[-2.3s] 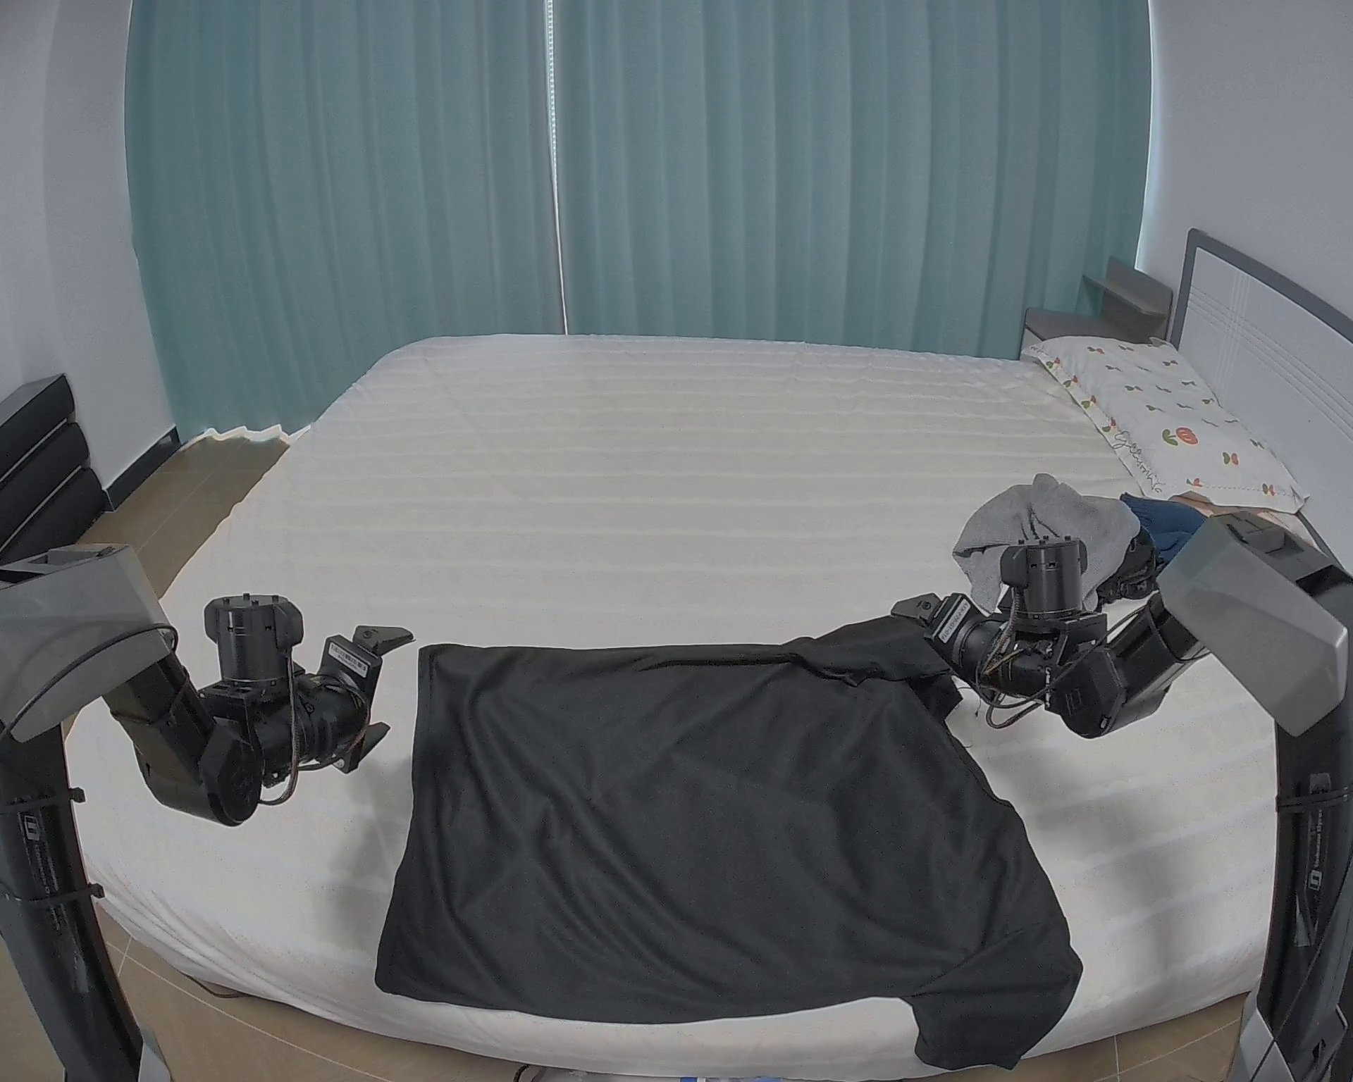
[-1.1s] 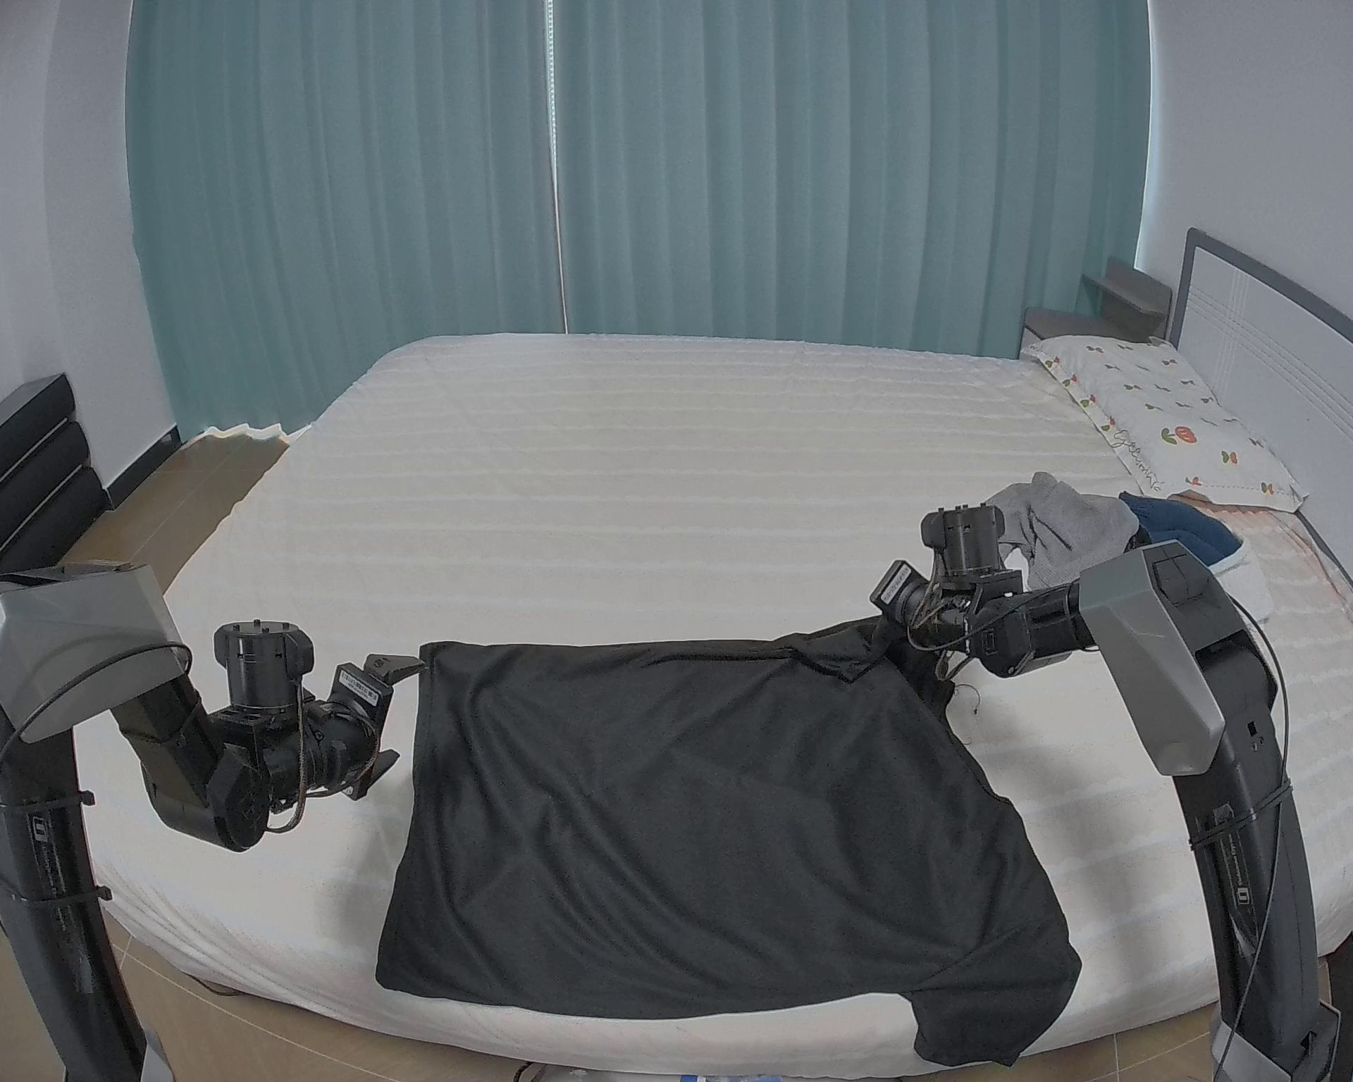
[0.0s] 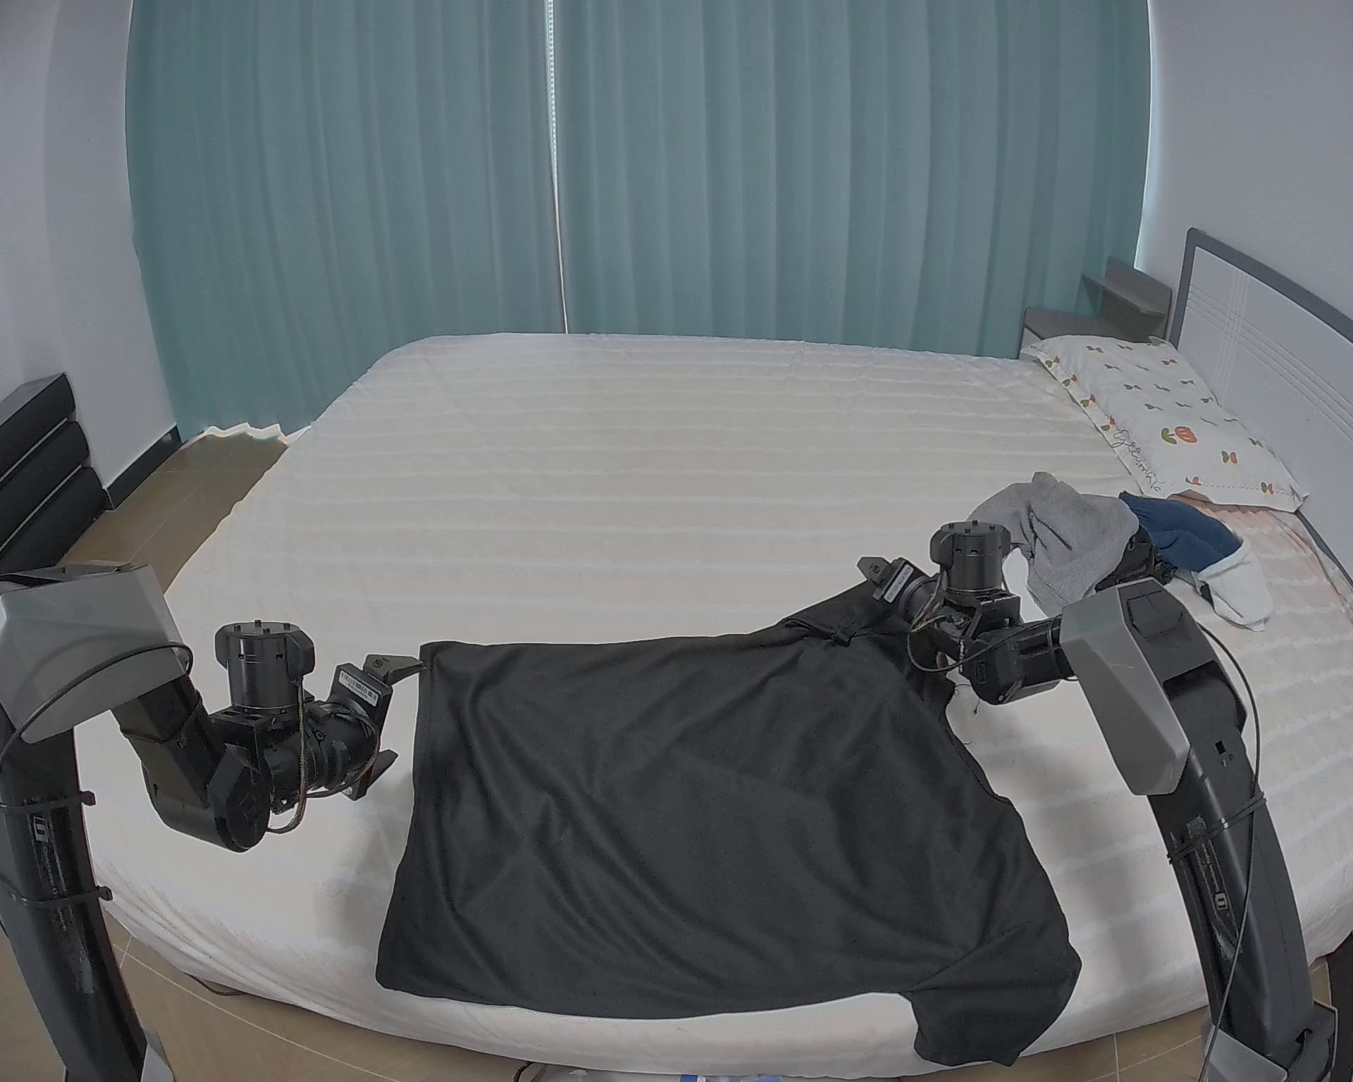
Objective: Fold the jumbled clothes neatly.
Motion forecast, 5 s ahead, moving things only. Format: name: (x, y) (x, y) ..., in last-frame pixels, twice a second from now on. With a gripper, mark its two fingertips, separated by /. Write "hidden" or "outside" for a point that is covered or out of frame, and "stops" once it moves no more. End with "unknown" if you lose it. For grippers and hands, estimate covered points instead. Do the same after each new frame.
robot's right gripper: (870, 556)/(926, 599) (902, 605)/(959, 648) (911, 636)/(960, 673) (956, 614)/(960, 617) (966, 595)/(970, 597) (934, 602)/(992, 636) (960, 680)/(1013, 719) (968, 705)/(1012, 736) (1004, 724)/(1007, 726) (1042, 698)/(1045, 700) (1055, 700)/(1058, 702)

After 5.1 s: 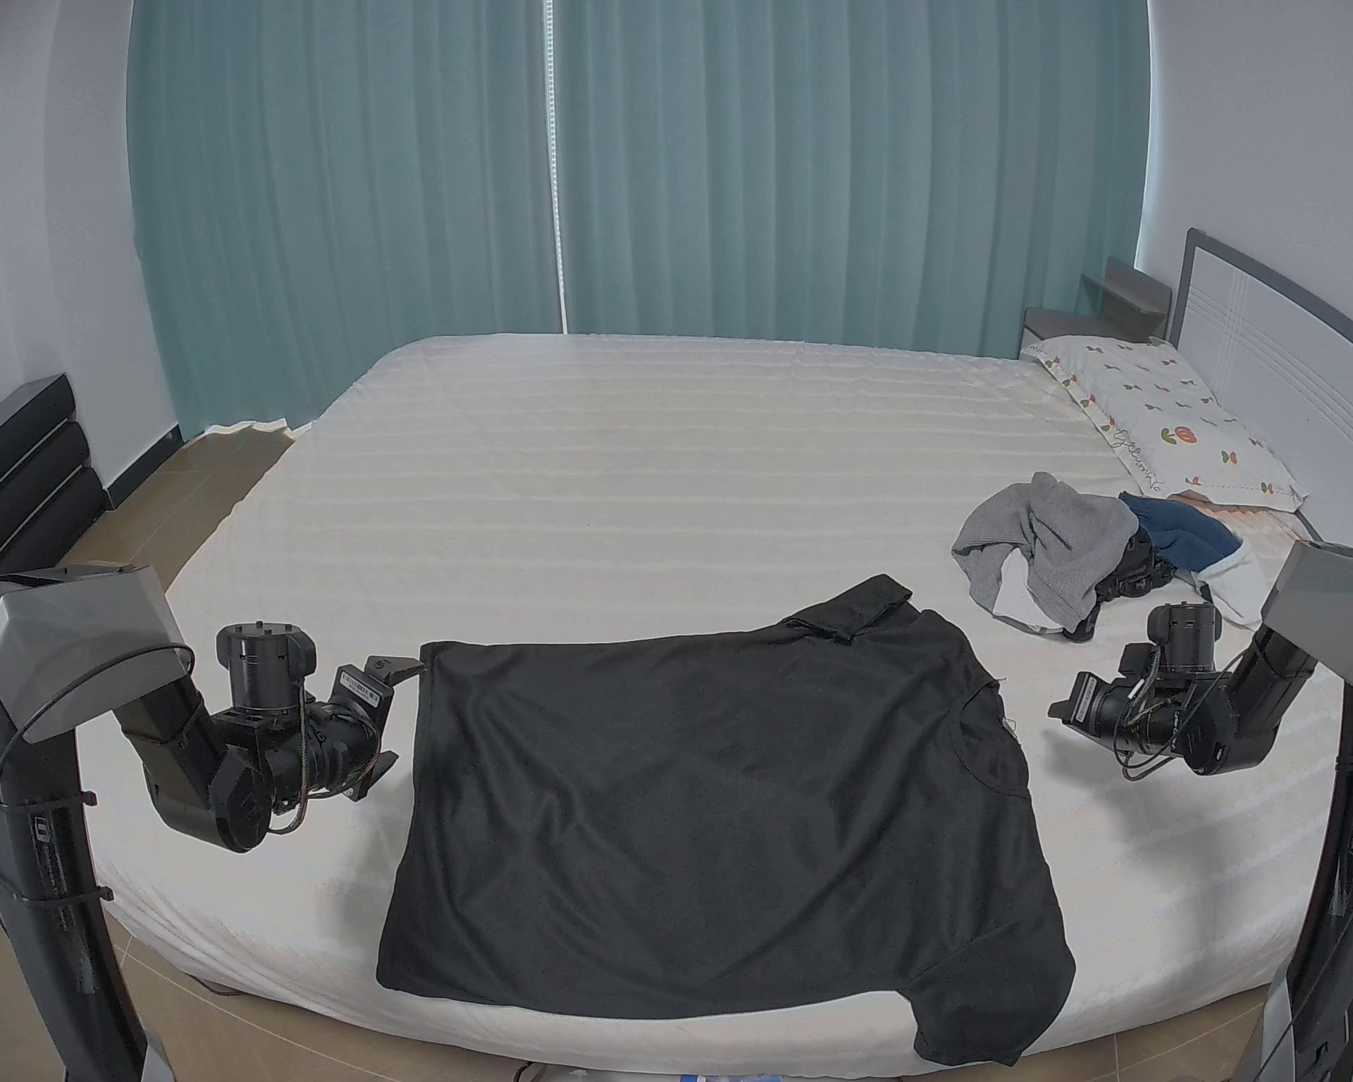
black T-shirt: (734, 818) (734, 818) (734, 809) (734, 793) (734, 790) (734, 790) (734, 790) (730, 787) (722, 785) (714, 785) (711, 789)
robot's left gripper: (395, 754)/(420, 670) (394, 765)/(420, 681) (389, 775)/(420, 690) (391, 817)/(433, 739) (387, 880)/(446, 817) (371, 935)/(445, 890) (382, 937)/(449, 903) (387, 920)/(392, 919) (347, 912)/(352, 910) (337, 909)/(342, 908) (321, 931)/(325, 930)
robot's right gripper: (1055, 701)/(1058, 703) (1035, 686)/(1075, 751) (1053, 697)/(1075, 771) (1044, 745)/(1064, 816) (1043, 752)/(1063, 824) (1042, 753)/(1062, 825) (1041, 760)/(1062, 830) (1034, 814)/(1076, 861) (1008, 860)/(1066, 891) (996, 903)/(1026, 915) (1007, 943)/(1011, 944)

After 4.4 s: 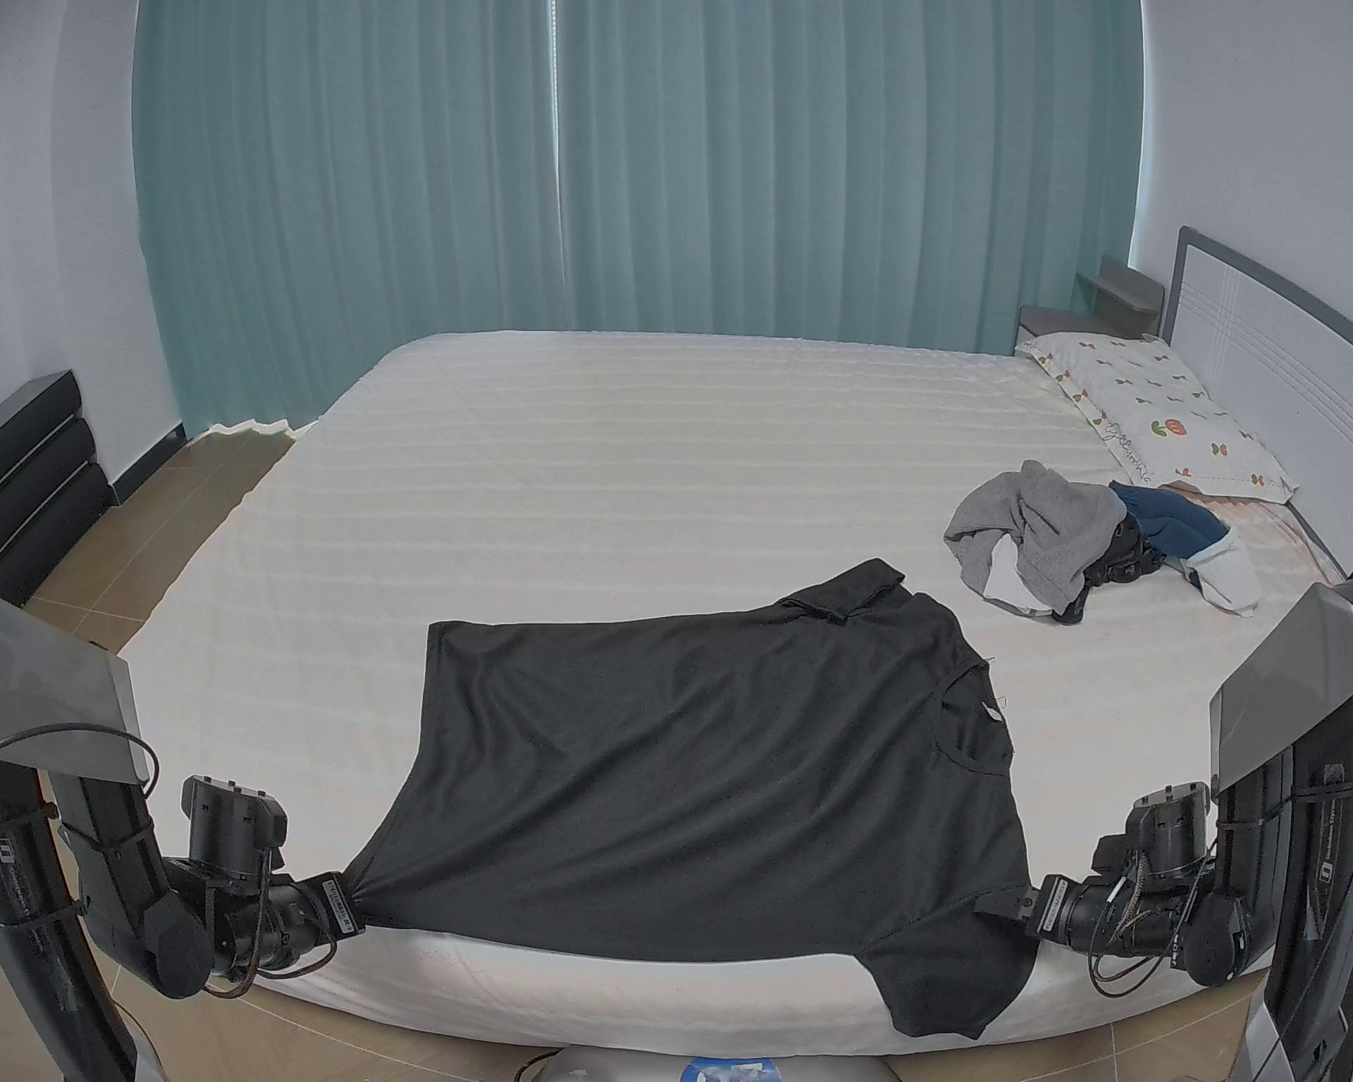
robot's left gripper: (339, 909)/(344, 907) (323, 926)/(327, 925) (321, 936)/(326, 936) (302, 945)/(386, 927) (326, 919)/(385, 873) stops
robot's right gripper: (982, 894)/(1034, 916) (1010, 940)/(1014, 941) (1003, 946)/(1015, 948) (1022, 829)/(1079, 859) (1022, 742)/(1073, 780) (993, 747)/(1024, 769) (1023, 767)/(1026, 770) (1009, 733)/(1055, 768) (995, 646)/(1048, 691) (938, 628)/(991, 668) (975, 622)/(977, 624)

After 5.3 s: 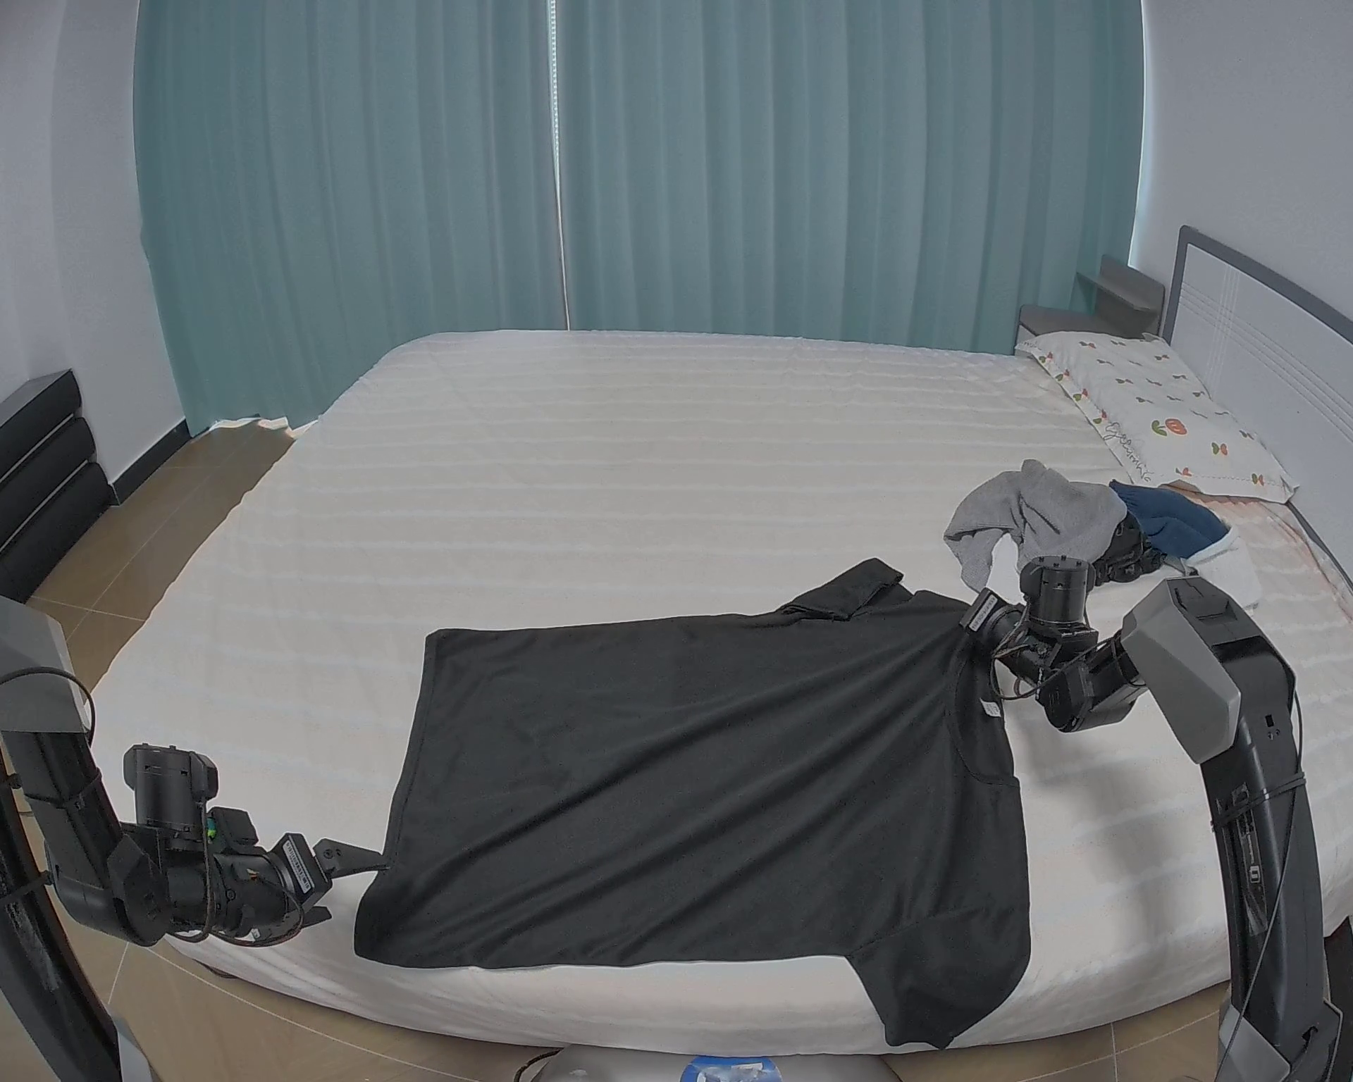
black T-shirt: (721, 786) (721, 786) (720, 772) (719, 758) (719, 746) stops
robot's left gripper: (328, 913)/(382, 864) (328, 911)/(382, 862) (328, 909)/(382, 859) (329, 910)/(382, 859) (343, 915)/(401, 868) (349, 910)/(416, 870) (385, 897)/(424, 878) (397, 881)/(400, 878) (394, 869)/(397, 865) stops
robot's right gripper: (980, 604)/(983, 606) (961, 610)/(1006, 645) (977, 646)/(1026, 696) (1004, 745)/(1043, 807) (1005, 805)/(1036, 872) (1002, 818)/(1036, 883) (1001, 822)/(1039, 884) (979, 857)/(1035, 895) (994, 810)/(1026, 828) (1016, 767)/(1020, 769) (1005, 739)/(1015, 745)

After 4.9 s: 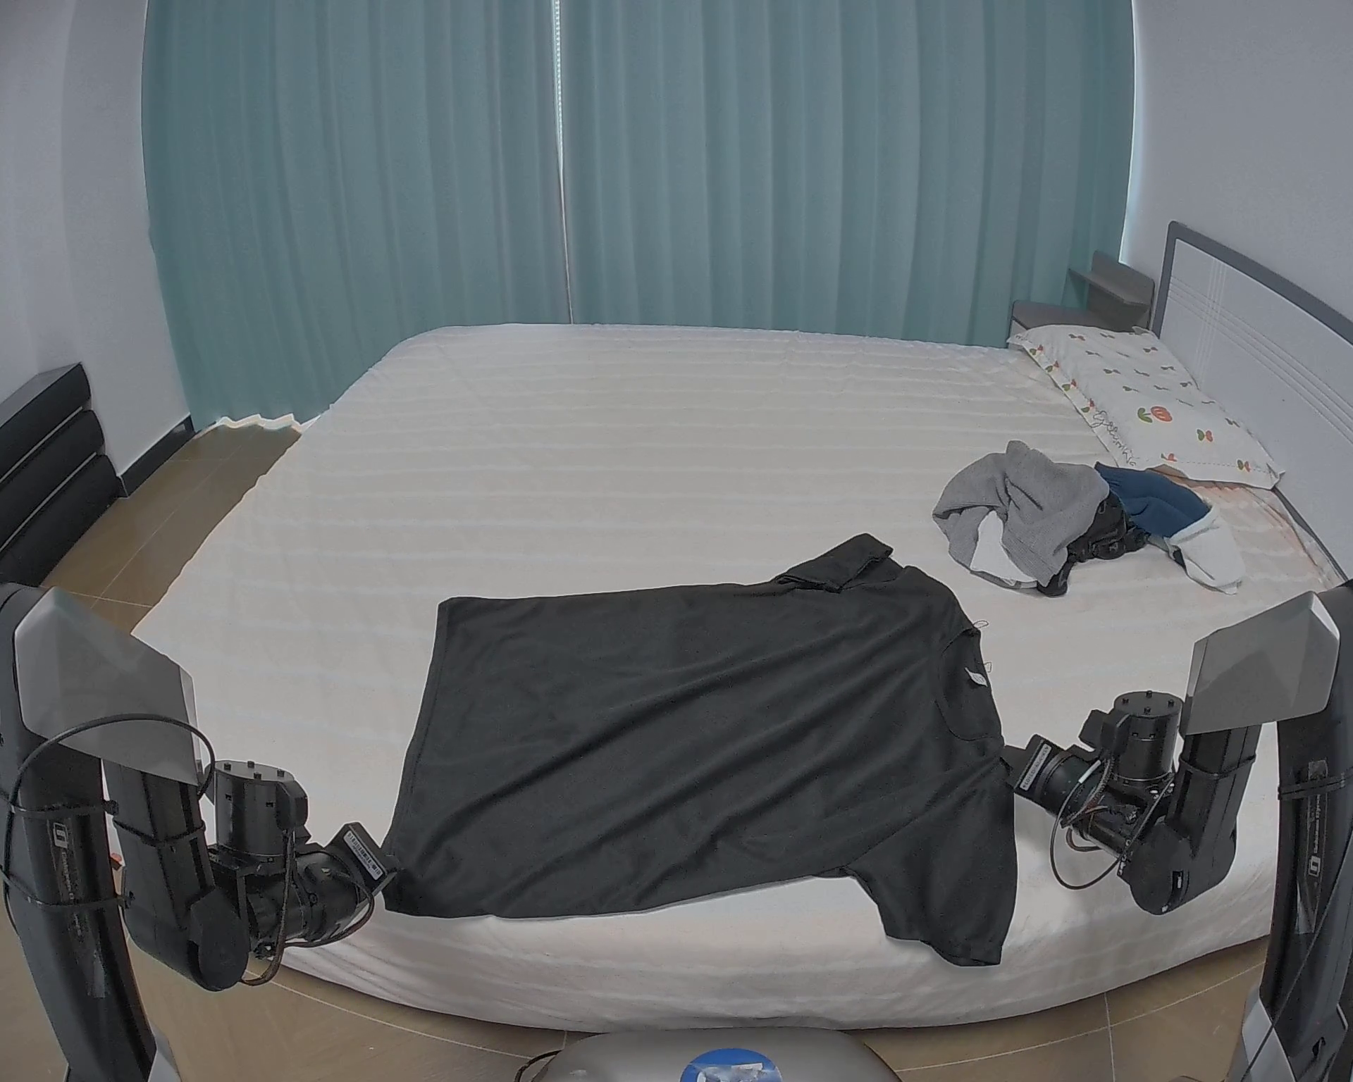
robot's left gripper: (394, 868)/(397, 865) (395, 869)/(398, 865) (395, 869)/(398, 866) (395, 869)/(398, 866) (391, 876)/(403, 865) (365, 893)/(436, 864) (389, 931)/(465, 929) (394, 908)/(467, 904) (415, 910)/(420, 909) (384, 909)/(388, 909) (374, 889)/(378, 888)
robot's right gripper: (1011, 742)/(1014, 744) (986, 760)/(1039, 791) (970, 855)/(1026, 868) (990, 862)/(1000, 865) (1022, 874)/(1025, 875) (1019, 877)/(1022, 878) (1021, 877)/(1023, 878) (1021, 876)/(1023, 878) (1021, 877)/(1024, 878) (1025, 880)/(1027, 882) (1043, 873)/(1046, 874)

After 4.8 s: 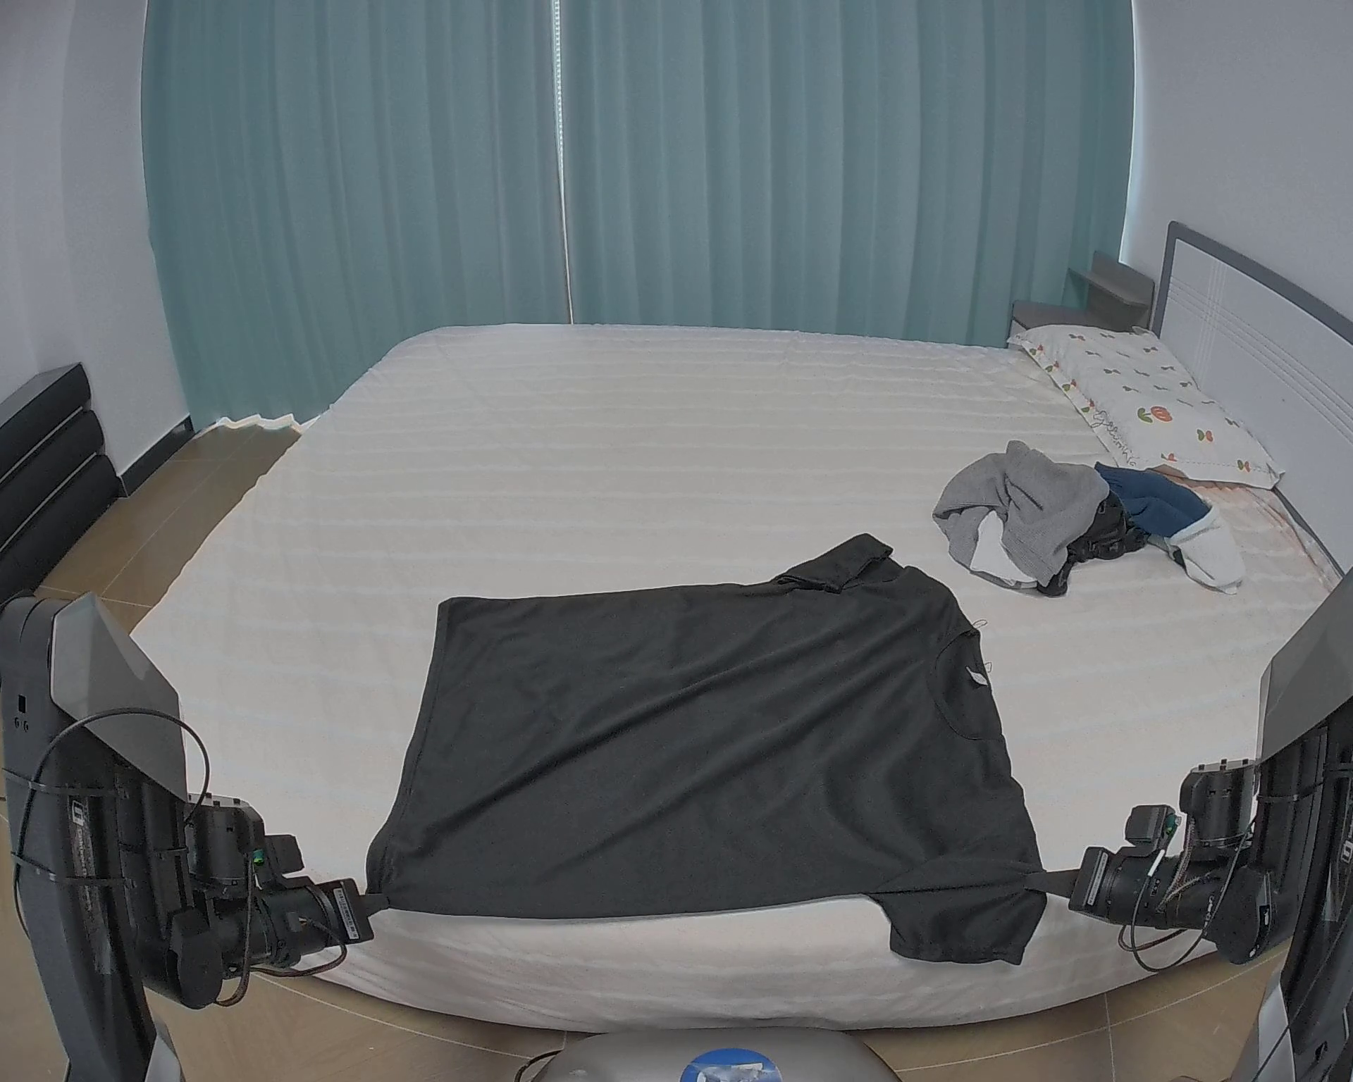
black T-shirt: (723, 748) (725, 752) (724, 766) (722, 782) (721, 799) (719, 808) (717, 762) (717, 751) stops
robot's left gripper: (379, 903)/(383, 902) (370, 881)/(373, 880) (360, 884)/(364, 884) (355, 909)/(360, 909) (347, 944)/(351, 945) (333, 949)/(338, 949) (323, 827)/(327, 825) (336, 795)/(340, 793) (351, 776)/(354, 773) (374, 769)/(378, 767) (406, 774)/(410, 771)
robot's right gripper: (1033, 874)/(1035, 875) (1042, 904)/(1045, 904) (1046, 923)/(1049, 923) (1053, 945)/(1057, 945) (1065, 960)/(1069, 959) (1076, 962)/(1080, 961) (1082, 842)/(1085, 842) (1082, 809)/(1085, 810) (1061, 768)/(1065, 769) (1033, 751)/(1036, 752) (1007, 753)/(1010, 755)

